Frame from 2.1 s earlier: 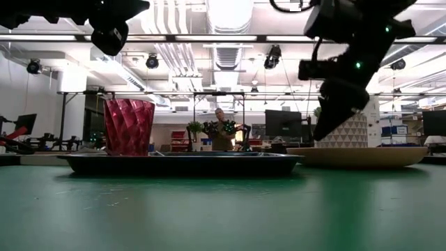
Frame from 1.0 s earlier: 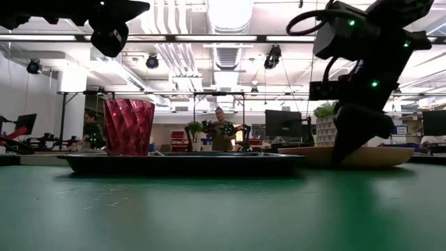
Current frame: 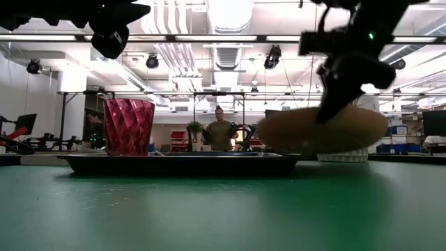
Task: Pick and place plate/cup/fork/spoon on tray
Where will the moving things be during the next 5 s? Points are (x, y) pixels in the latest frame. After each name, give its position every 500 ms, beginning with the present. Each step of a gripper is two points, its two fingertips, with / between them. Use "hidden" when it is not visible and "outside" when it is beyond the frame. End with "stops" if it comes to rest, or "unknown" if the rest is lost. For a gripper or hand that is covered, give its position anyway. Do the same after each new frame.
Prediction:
tan wooden plate: (322, 130) (288, 102) (245, 118) (223, 138) (214, 144) (214, 146) (214, 152) stops
right gripper: (320, 124)/(318, 118) (290, 91)/(289, 86) (251, 116)/(249, 110) (226, 138)/(225, 133) (216, 146)/(214, 141) (216, 149)/(214, 144) (216, 148)/(214, 144) (229, 140)/(226, 137) (261, 130)/(258, 127) (250, 132)/(247, 130) (228, 143)/(226, 142)

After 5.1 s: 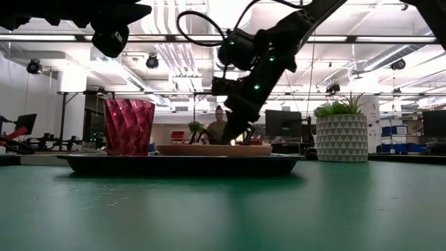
tan wooden plate: (214, 153) (214, 153) (214, 153) (214, 153) (213, 153) (208, 153) (202, 153) stops
left gripper: (152, 9)/(129, 31) (152, 9)/(129, 31) (152, 9)/(129, 31) (152, 9)/(129, 31) (151, 9)/(129, 31) (151, 9)/(129, 31) (151, 9)/(129, 31) (151, 9)/(129, 31) (148, 15)/(127, 34) (131, 35)/(116, 46) (111, 39)/(100, 53)
right gripper: (224, 146)/(222, 144) (198, 149)/(199, 148) (190, 138)/(193, 138) (230, 134)/(230, 134) (280, 140)/(279, 139) (272, 143)/(270, 142) (264, 147)/(262, 145) (263, 134)/(261, 132) (266, 115)/(264, 112) (274, 88)/(272, 84) (301, 65)/(301, 61)

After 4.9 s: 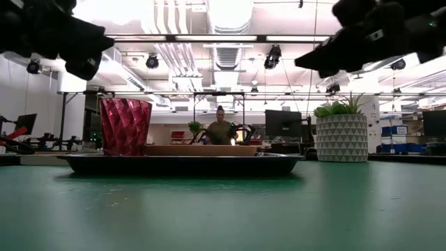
left gripper: (114, 42)/(102, 53) (100, 30)/(89, 51) (99, 36)/(89, 54) (99, 43)/(89, 58) (99, 45)/(90, 59) (100, 52)/(91, 64) (102, 66)/(92, 71) (101, 83)/(94, 74) (100, 103)/(96, 85) (92, 123)/(96, 108) (80, 141)/(93, 138)
right gripper: (295, 65)/(295, 61) (325, 67)/(324, 63) (337, 64)/(336, 61) (348, 61)/(348, 58) (353, 57)/(358, 61) (357, 54)/(370, 69) stops

